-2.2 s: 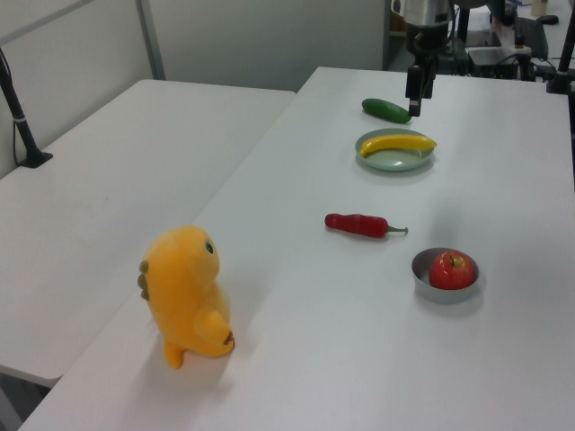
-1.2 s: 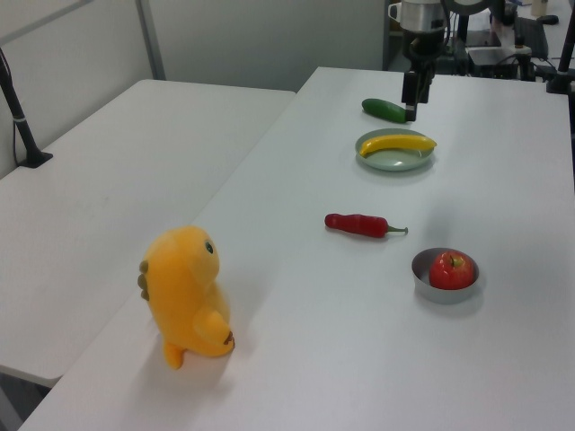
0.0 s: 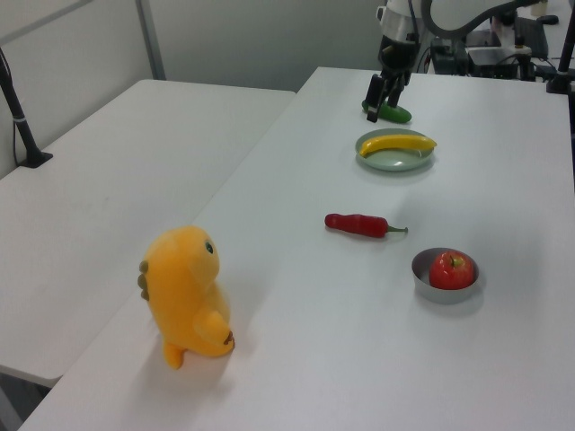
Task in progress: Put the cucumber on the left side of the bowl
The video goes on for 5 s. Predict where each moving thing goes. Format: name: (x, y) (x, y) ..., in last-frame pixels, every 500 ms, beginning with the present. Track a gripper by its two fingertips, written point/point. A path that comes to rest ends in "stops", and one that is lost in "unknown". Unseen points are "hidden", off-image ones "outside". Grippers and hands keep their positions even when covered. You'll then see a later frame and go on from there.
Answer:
green cucumber: (386, 110) (386, 110) (386, 110) (386, 110) (386, 110) (387, 110) (387, 109) (379, 91) (377, 77) (380, 88) (372, 122)
gripper: (391, 108)/(373, 122) (402, 90)/(381, 103) (417, 77)/(394, 89) (410, 87)/(387, 98) (405, 99)/(383, 112) (403, 107)/(386, 116) (400, 112)/(389, 118) (393, 93)/(382, 98) (389, 81)/(377, 87) (401, 86)/(389, 93) (389, 123)/(376, 130)

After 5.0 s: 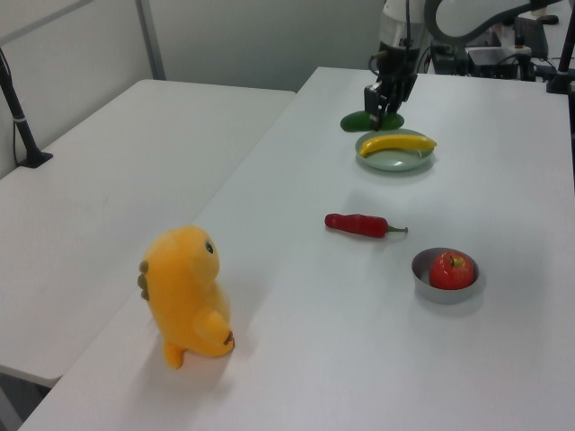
green cucumber: (372, 121) (379, 166) (392, 211) (406, 248) (420, 280) (433, 300) (435, 316) stops
gripper: (389, 122)/(376, 129) (393, 158)/(380, 165) (408, 206)/(396, 216) (424, 241)/(414, 254) (440, 278)/(434, 294) (452, 294)/(450, 311) (457, 288)/(453, 321) (451, 277)/(445, 312) (418, 227)/(404, 255) (413, 155)/(396, 178) (422, 123)/(403, 143)

